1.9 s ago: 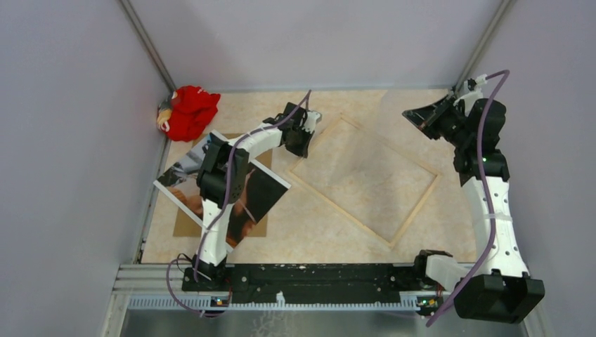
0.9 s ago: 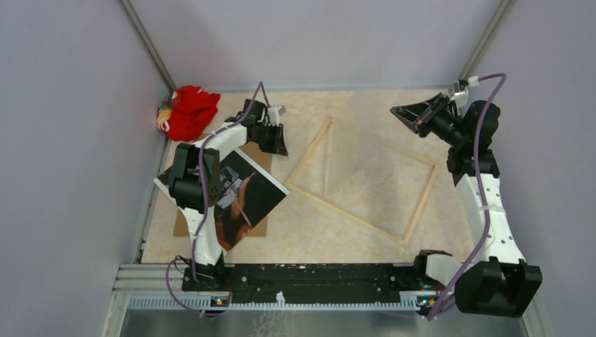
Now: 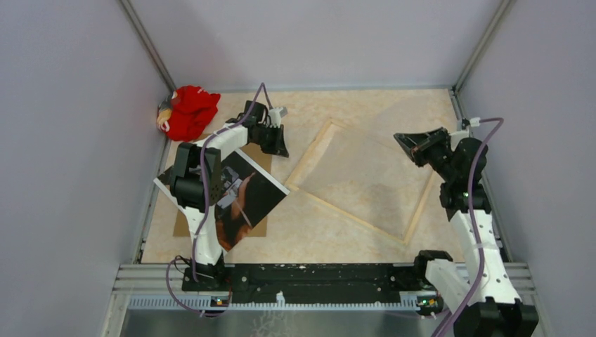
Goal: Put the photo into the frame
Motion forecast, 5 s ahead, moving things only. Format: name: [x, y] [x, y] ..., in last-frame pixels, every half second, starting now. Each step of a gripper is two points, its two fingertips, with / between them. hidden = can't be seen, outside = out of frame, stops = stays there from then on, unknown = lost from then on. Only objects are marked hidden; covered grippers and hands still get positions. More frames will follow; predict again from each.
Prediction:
clear plastic sheet: [374, 163] [367, 171] [358, 158] [358, 159] [365, 171] [363, 177] stops
robot's left gripper: [288, 155]/[288, 155] [289, 156]/[289, 156] [285, 156]/[285, 156] [282, 155]/[282, 155] [287, 156]/[287, 156] [288, 158]/[288, 158] [288, 158]/[288, 158] [290, 159]/[290, 159] [298, 164]/[298, 164] stops
robot's right gripper: [396, 134]/[396, 134] [394, 153]/[394, 153] [379, 136]/[379, 136] [379, 135]/[379, 135] [396, 156]/[396, 156] [401, 168]/[401, 168] [406, 169]/[406, 169] [405, 172]/[405, 172] stops

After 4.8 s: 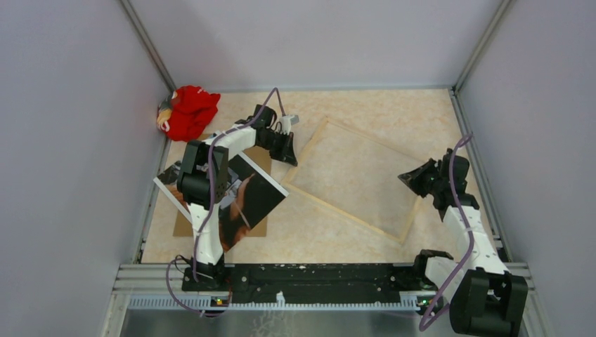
robot's left gripper: [297, 164]/[297, 164] [298, 165]/[298, 165] [298, 166]/[298, 166] [290, 150]/[290, 150] [292, 162]/[292, 162] stops
robot's right gripper: [401, 176]/[401, 176] [400, 178]/[400, 178] [397, 170]/[397, 170] [396, 163]/[396, 163] [395, 155]/[395, 155] [395, 154]/[395, 154] [395, 168]/[395, 168] [397, 180]/[397, 180] [398, 190]/[398, 190] [399, 190]/[399, 190] [401, 182]/[401, 182]

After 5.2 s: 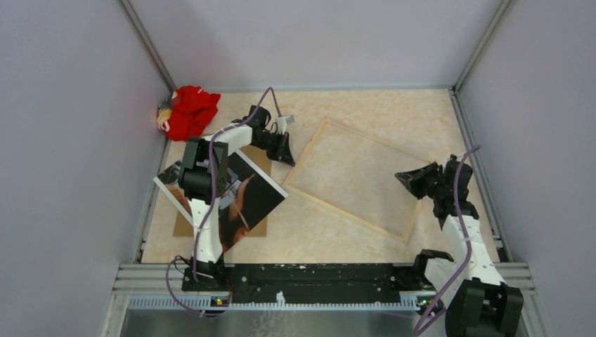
clear plastic sheet: [363, 175] [366, 169] [368, 164] [371, 160] [375, 157] [359, 157] [348, 168] [355, 173] [359, 175] [362, 174] [364, 174]
robot's left gripper: [295, 165]/[295, 165] [295, 165]/[295, 165] [296, 166]/[296, 166] [296, 166]/[296, 166] [295, 166]/[295, 166] [290, 166]/[290, 166] [282, 163]/[282, 163] stops
robot's right gripper: [398, 174]/[398, 174] [395, 153]/[395, 153] [395, 143]/[395, 143] [388, 132]/[388, 132] [379, 123]/[379, 123] [375, 112]/[375, 112] [371, 153]/[371, 153] [381, 162]/[381, 162] [393, 166]/[393, 166] [398, 163]/[398, 163] [401, 166]/[401, 166]

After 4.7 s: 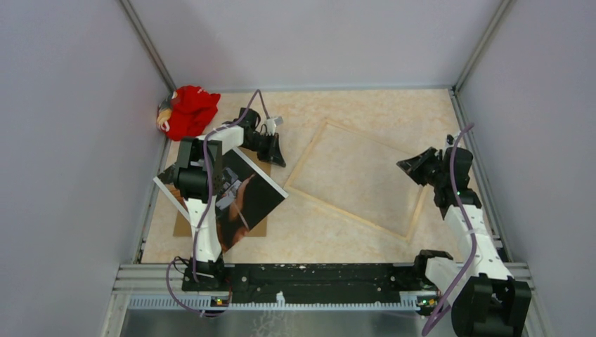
robot's right gripper: [400, 163]/[400, 163] [403, 166]/[403, 166] [405, 168]/[405, 168] [405, 169]/[405, 169] [404, 171]/[404, 171] [404, 165]/[404, 165] [403, 162]/[403, 162] [402, 159]/[402, 159] [400, 163]/[400, 163] [398, 159]/[398, 159] [393, 150]/[393, 150]

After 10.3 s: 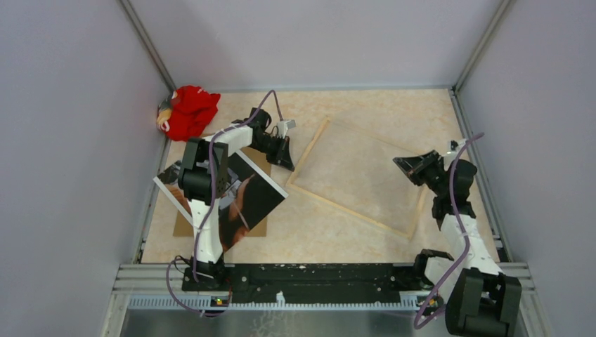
robot's right gripper: [396, 158]/[396, 158] [400, 166]/[400, 166] [403, 167]/[403, 167] [403, 164]/[403, 164] [400, 167]/[404, 171] [396, 169]/[413, 183] [399, 176]/[419, 190] [402, 177]/[423, 191] [401, 178]/[422, 192] stops

